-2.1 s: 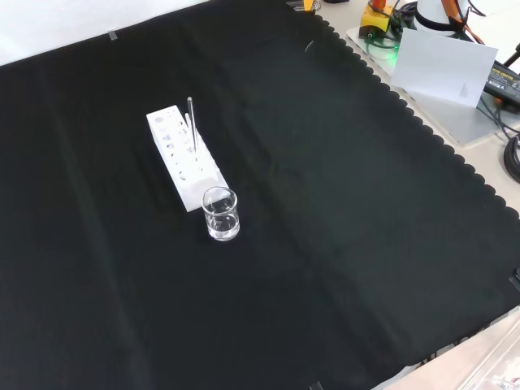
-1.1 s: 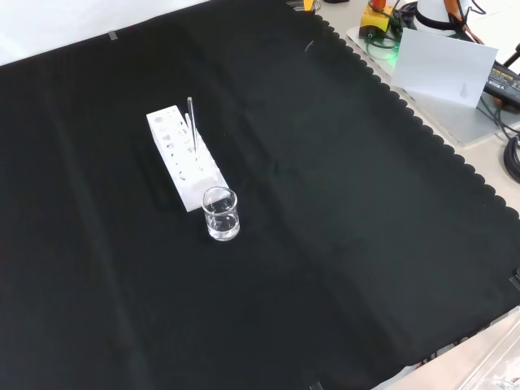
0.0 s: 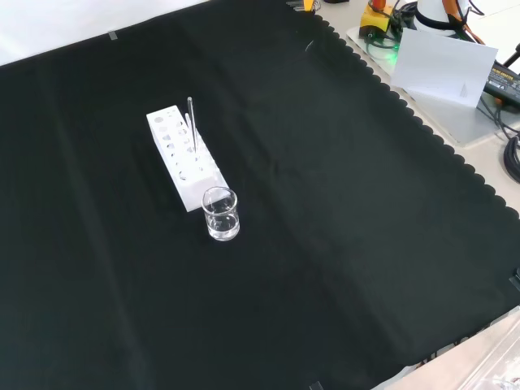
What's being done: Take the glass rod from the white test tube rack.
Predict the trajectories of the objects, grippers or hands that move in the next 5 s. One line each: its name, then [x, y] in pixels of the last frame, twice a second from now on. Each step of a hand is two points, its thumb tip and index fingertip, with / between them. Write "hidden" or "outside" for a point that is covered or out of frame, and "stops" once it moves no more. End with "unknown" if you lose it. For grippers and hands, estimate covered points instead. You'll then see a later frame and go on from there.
white robot hand: outside outside outside outside [218, 18]/[156, 9] [204, 42]/[145, 30] [207, 57]/[149, 47] [222, 66]/[165, 60] [226, 73]/[170, 69] [221, 80]/[167, 78] [216, 87]/[164, 87]

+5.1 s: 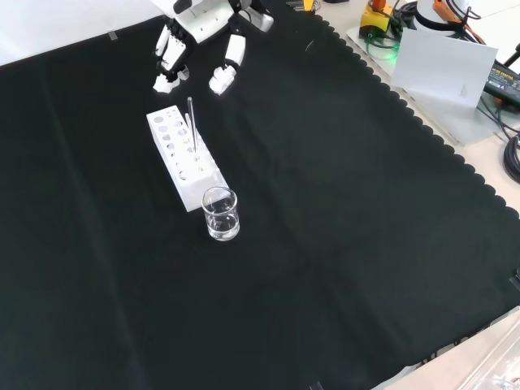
clear glass rod: [194, 136] [194, 136] [194, 136] [194, 136] [194, 136] [194, 136] [194, 136] [190, 132] [190, 116] [191, 101] [191, 86]
white robot hand: [215, 89]/[163, 89] [216, 98]/[172, 99] [214, 106]/[174, 105] [212, 106]/[175, 105] [209, 105]/[175, 104] [208, 111]/[183, 110] [201, 114]/[185, 114] [193, 107]/[183, 107] [197, 88]/[186, 88] [201, 69]/[189, 69] [205, 50]/[193, 50]

